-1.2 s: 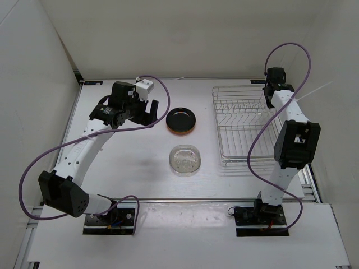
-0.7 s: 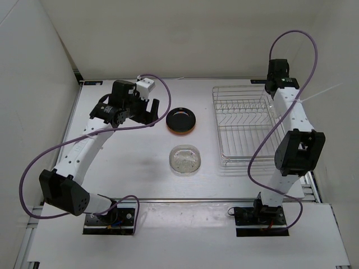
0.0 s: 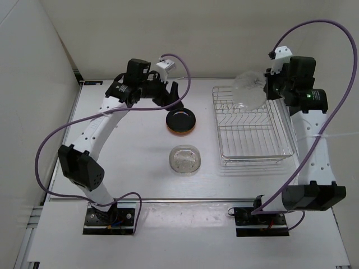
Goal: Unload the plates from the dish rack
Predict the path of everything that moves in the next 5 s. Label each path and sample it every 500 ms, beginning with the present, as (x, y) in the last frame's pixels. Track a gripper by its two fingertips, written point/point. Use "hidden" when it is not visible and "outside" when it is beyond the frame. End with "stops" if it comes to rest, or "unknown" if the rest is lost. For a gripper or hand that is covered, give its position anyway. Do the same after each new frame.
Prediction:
clear glass plate: (249, 90) (228, 97) (220, 99) (218, 98) (206, 113) (188, 140) (185, 149) (186, 152) (186, 155) stops
robot's left gripper: (172, 98)/(184, 106) (194, 96)/(204, 101) (197, 90)/(205, 94) (205, 93)/(205, 93) (199, 101)/(199, 101) (177, 129)/(177, 129) (176, 139)/(176, 139) (176, 143)/(176, 143) (177, 145)/(177, 145) stops
robot's right gripper: (265, 88)/(265, 88) (239, 94)/(239, 94) (234, 96)/(234, 96) (235, 95)/(235, 95) (227, 101)/(242, 96) (236, 99)/(256, 93) stops

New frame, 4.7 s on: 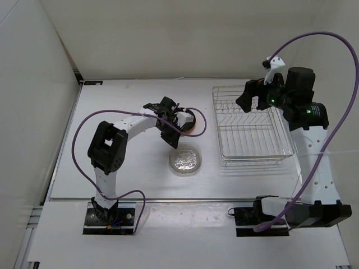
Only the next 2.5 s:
robot's left gripper: (176, 148)/(177, 148) (178, 142)/(179, 144) (177, 141)/(179, 143) (144, 106)/(159, 114) (96, 102)/(115, 102) (88, 104)/(108, 101)
robot's right gripper: (237, 100)/(256, 93) (237, 100)/(256, 93) (237, 100)/(256, 93) (248, 97)/(269, 93) (266, 100)/(286, 101) (267, 100)/(288, 103)

